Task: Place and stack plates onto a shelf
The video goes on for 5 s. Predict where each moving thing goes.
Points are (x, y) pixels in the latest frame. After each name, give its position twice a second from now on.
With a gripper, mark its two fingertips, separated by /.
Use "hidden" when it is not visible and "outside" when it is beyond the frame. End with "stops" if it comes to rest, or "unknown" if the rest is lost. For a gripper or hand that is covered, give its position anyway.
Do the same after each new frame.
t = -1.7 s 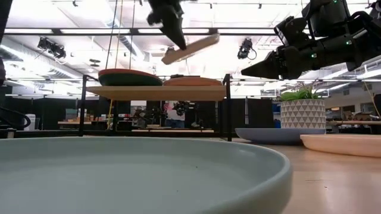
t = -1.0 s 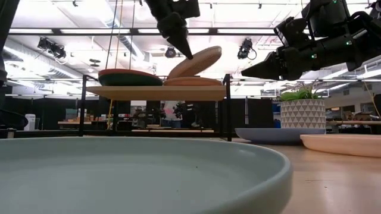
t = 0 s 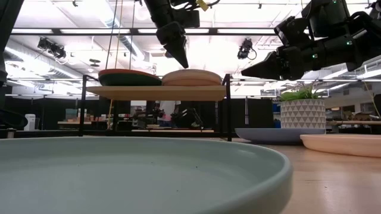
pale green plate: (128, 177) (128, 177) (128, 177) (128, 177) (128, 177) (118, 177) (104, 99) (189, 34) (193, 45) (189, 68) (191, 74)
robot's left gripper: (187, 67)/(186, 67) (200, 51)/(197, 51) (200, 46)/(197, 40) (156, 110)/(150, 100) (143, 136)/(136, 129) (134, 153)/(128, 152) (139, 118)/(138, 118) (176, 50)/(176, 50) (168, 49)/(169, 48) (172, 74)/(173, 74) (179, 63)/(182, 61)

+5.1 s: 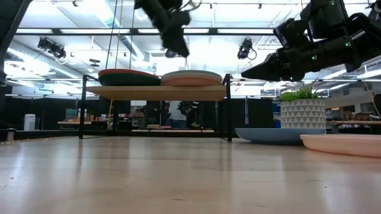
blue plate: (280, 136) (280, 136) (280, 136) (280, 136) (281, 136) (281, 131) (278, 111) (271, 70) (250, 43) (230, 34) (219, 27)
robot's left gripper: (186, 57)/(188, 55) (190, 77)/(183, 74) (180, 118)/(173, 120) (175, 92)/(173, 94) (171, 95)/(169, 96) (164, 90)/(163, 91) (171, 66)/(169, 67) (179, 43)/(176, 45) (192, 17)/(188, 19) (193, 20)/(187, 24) (191, 24)/(185, 27)
robot's right gripper: (242, 75)/(242, 75) (252, 98)/(252, 98) (255, 94)/(255, 94) (268, 95)/(267, 96) (276, 133)/(274, 129) (280, 139)/(279, 137) (279, 112)/(279, 111) (273, 67)/(273, 66) (260, 33)/(259, 33) (246, 21)/(245, 22) (236, 12)/(235, 12)

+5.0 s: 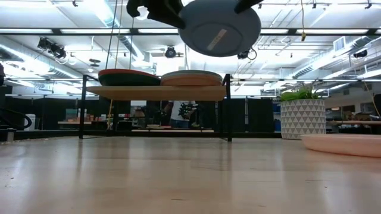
blue plate: (219, 27) (211, 29) (199, 29) (151, 47) (130, 61) (132, 68) (130, 72) stops
robot's left gripper: (191, 24)/(185, 27) (186, 29)/(183, 30) (180, 30)/(179, 31) (137, 43)/(137, 44) (121, 55)/(120, 56) (128, 62)/(125, 64) (134, 49)/(130, 50) (167, 27)/(156, 19) (156, 47)/(143, 41) (143, 53)/(130, 49) (138, 57)/(126, 53)
robot's right gripper: (236, 12)/(235, 12) (230, 7)/(228, 7) outside outside outside outside outside (293, 50)/(282, 54) (313, 115)/(302, 114) (314, 140)/(303, 137) (308, 138)/(302, 136)

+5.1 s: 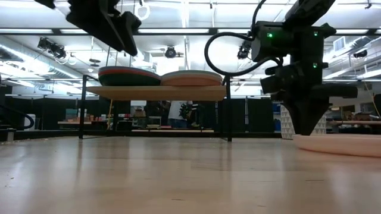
peach plate: (342, 144) (334, 146) (307, 112) (248, 57) (204, 44) (197, 62) (193, 73) stops
robot's left gripper: (135, 56)/(123, 51) (127, 41)/(113, 35) (127, 41)/(114, 36) (125, 46)/(113, 41) (135, 42)/(127, 38) (135, 41)/(129, 36) (135, 42)/(129, 36) (127, 53)/(120, 54) (109, 68)/(100, 71) (111, 72)/(105, 74) (116, 69)/(110, 70)
robot's right gripper: (306, 137)/(302, 136) (305, 137)/(305, 137) (279, 107)/(279, 107) (231, 58)/(231, 58) (207, 46)/(207, 46) (204, 68)/(204, 69) (206, 65)/(207, 66) (202, 46)/(202, 49) (224, 38)/(222, 41) (357, 60)/(346, 65) outside

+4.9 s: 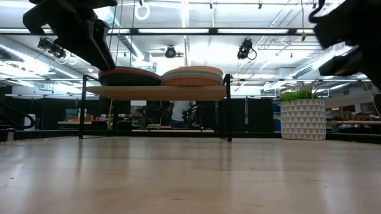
magenta plate: hidden hidden hidden hidden (370, 95) (319, 51) (221, 31) (165, 24) (142, 32) (142, 42) (146, 52)
robot's left gripper: (115, 69)/(109, 70) (132, 54)/(128, 58) (156, 52)/(152, 56) (157, 55)/(153, 58) (160, 55)/(154, 57) (168, 65)/(159, 70) (130, 67)/(117, 67) (124, 51)/(111, 48) (124, 34)/(118, 28) (121, 22)/(121, 22) (129, 27)/(129, 35)
robot's right gripper: outside outside outside outside outside (317, 80)/(317, 81) (230, 46)/(230, 46) (179, 40)/(180, 40) (160, 48)/(160, 48) (161, 56)/(161, 57) (167, 62)/(167, 63)

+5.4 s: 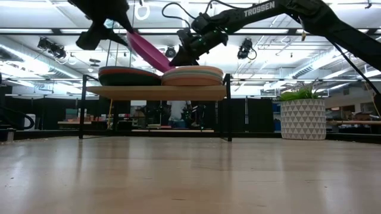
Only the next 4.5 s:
magenta plate: (151, 53) (151, 54) (148, 53) (141, 52) (133, 50) (127, 63) (129, 70) stops
robot's left gripper: (134, 33)/(128, 44) (137, 44)/(128, 53) (132, 50)/(130, 51) (134, 49)/(132, 51) (126, 49)/(125, 50) (116, 64)/(115, 65) (121, 63)/(117, 68) (133, 42)/(130, 42) (118, 36)/(115, 35) (118, 40)/(118, 38)
robot's right gripper: (169, 64)/(170, 64) (168, 62)/(169, 62) (168, 57)/(168, 59) (172, 41)/(173, 48) (188, 26)/(190, 33) (190, 24)/(192, 30) (190, 23)/(191, 30) (195, 25)/(195, 32) (197, 19)/(197, 25) (217, 15)/(217, 22)

